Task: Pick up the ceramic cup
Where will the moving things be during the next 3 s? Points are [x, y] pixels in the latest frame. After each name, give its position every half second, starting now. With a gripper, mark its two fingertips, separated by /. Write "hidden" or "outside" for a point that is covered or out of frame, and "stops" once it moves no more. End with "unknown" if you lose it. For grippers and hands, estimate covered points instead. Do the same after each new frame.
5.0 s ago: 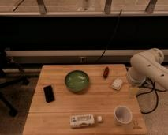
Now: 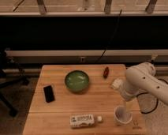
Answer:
robot's right gripper: [126, 111]/[114, 93] [125, 112]/[113, 93] [124, 112]/[112, 94] [123, 112]/[111, 94] [123, 116]/[110, 98] [119, 114]/[112, 104] [116, 110]/[116, 109]

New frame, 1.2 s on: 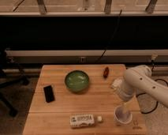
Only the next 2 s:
robot's right gripper: [123, 112]/[111, 94] [123, 112]/[111, 95] [122, 116]/[110, 100] [118, 113]/[114, 107] [117, 108]/[116, 107]

